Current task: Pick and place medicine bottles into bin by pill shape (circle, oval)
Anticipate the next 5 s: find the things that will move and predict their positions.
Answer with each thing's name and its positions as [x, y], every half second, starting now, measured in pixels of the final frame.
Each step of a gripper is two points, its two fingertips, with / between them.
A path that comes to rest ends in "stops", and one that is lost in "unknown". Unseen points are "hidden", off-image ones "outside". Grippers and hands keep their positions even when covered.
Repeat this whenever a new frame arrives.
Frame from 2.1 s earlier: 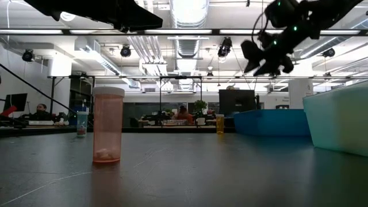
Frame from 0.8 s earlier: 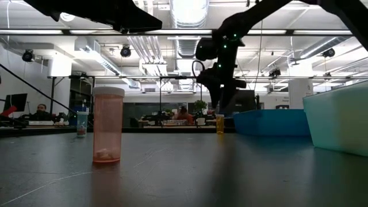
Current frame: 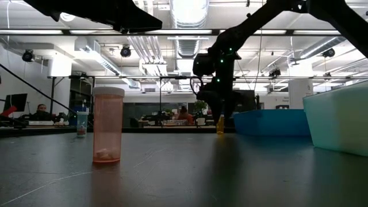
small amber pill bottle: [220, 124] [220, 124] [222, 109] [225, 94] [239, 92] [263, 97] [286, 103] [294, 112] hidden hidden hidden
right gripper: [216, 123]/[227, 120] [218, 123]/[225, 120] [220, 108]/[226, 106] [223, 93]/[228, 91] [237, 91]/[243, 89] [260, 96]/[266, 95] [283, 101]/[289, 100] [290, 110]/[297, 109] [289, 118]/[296, 116] [287, 115]/[294, 114] [270, 90]/[279, 92]

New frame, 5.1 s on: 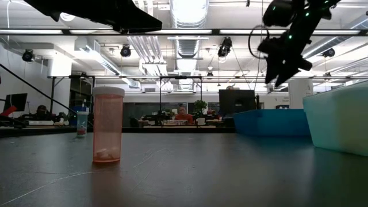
clear light-blue pill bottle: [82, 124] [82, 124] [82, 124] [82, 124] [82, 124] [82, 124] [82, 124] [82, 124] [97, 114] [133, 79] [175, 60]
left gripper: [162, 23]/[161, 29] [162, 22]/[160, 30] [161, 25]/[160, 34] [142, 51]/[143, 56] [103, 90]/[107, 91] [83, 108]/[93, 106] [75, 117]/[90, 118] [76, 117]/[86, 119] [93, 110]/[100, 109] [131, 74]/[133, 69] [170, 55]/[173, 50]
right gripper: [266, 84]/[275, 87] [249, 61]/[253, 67] [252, 38]/[250, 44] [253, 38]/[251, 45] [253, 38]/[251, 45] [253, 38]/[251, 45] [253, 38]/[251, 45] [253, 38]/[251, 45] [250, 41]/[250, 48] [235, 53]/[234, 60] [198, 52]/[198, 62]

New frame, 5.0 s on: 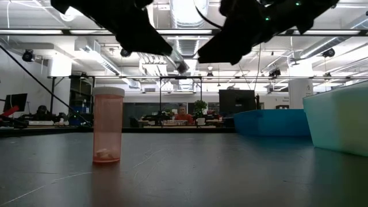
clear light-blue pill bottle: [175, 60] [181, 65] [185, 61] [190, 52] [195, 38] [200, 25] [202, 22] [202, 23] [200, 28] [194, 52] [191, 60]
left gripper: [170, 55]/[173, 50] [175, 61]/[178, 55] [179, 57]/[182, 51] [185, 47]/[186, 45] [192, 33]/[191, 37] [200, 19]/[195, 30] [210, 16]/[197, 32] [210, 18]/[197, 33] [209, 25]/[197, 36] [203, 51]/[198, 54] [200, 58]/[196, 60]
right gripper: [198, 52]/[198, 62] [191, 62]/[193, 70] [188, 64]/[191, 72] [189, 58]/[193, 65] [194, 46]/[196, 54] [198, 35]/[199, 42] [199, 32]/[200, 40] [199, 32]/[200, 40] [200, 33]/[201, 41] [206, 32]/[206, 42] [197, 36]/[203, 46]

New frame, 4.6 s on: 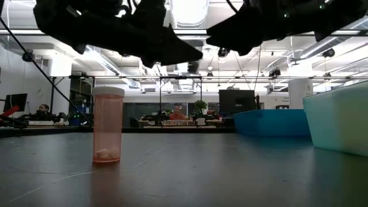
clear light-blue pill bottle: [193, 57] [191, 60] [192, 57] [194, 54] [199, 52] [235, 40] hidden hidden hidden hidden hidden
left gripper: [202, 56]/[198, 58] [200, 58]/[195, 61] [201, 55]/[197, 58] [203, 51]/[198, 55] [202, 49]/[197, 54] [198, 39]/[193, 47] [195, 15]/[191, 26] [193, 1]/[190, 14] outside outside outside
right gripper: [207, 32]/[206, 42] [195, 37]/[202, 47] [192, 38]/[201, 48] [192, 38]/[200, 46] [197, 37]/[202, 43] [231, 26]/[234, 32] outside outside outside outside outside

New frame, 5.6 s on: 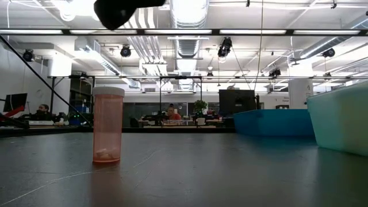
wide amber pill bottle: hidden hidden hidden hidden hidden hidden hidden [117, 3] [190, 2] [210, 4] [213, 3]

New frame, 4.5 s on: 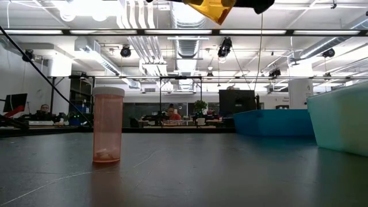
wide amber pill bottle: [210, 4] [213, 3] [214, 3] [216, 4] [216, 5] [222, 13] [233, 4] hidden hidden hidden hidden
left gripper: [202, 2]/[197, 0] [203, 1]/[198, 0] [203, 1]/[197, 0] [203, 0]/[196, 0] [202, 0]/[194, 1] [195, 4]/[191, 7] [193, 4]/[191, 7] outside outside outside outside
right gripper: [225, 0]/[221, 4] [220, 1]/[215, 8] [220, 2]/[214, 10] [222, 4]/[216, 11] [222, 4]/[217, 11] [226, 20]/[227, 24] [235, 7]/[234, 10] outside outside outside outside

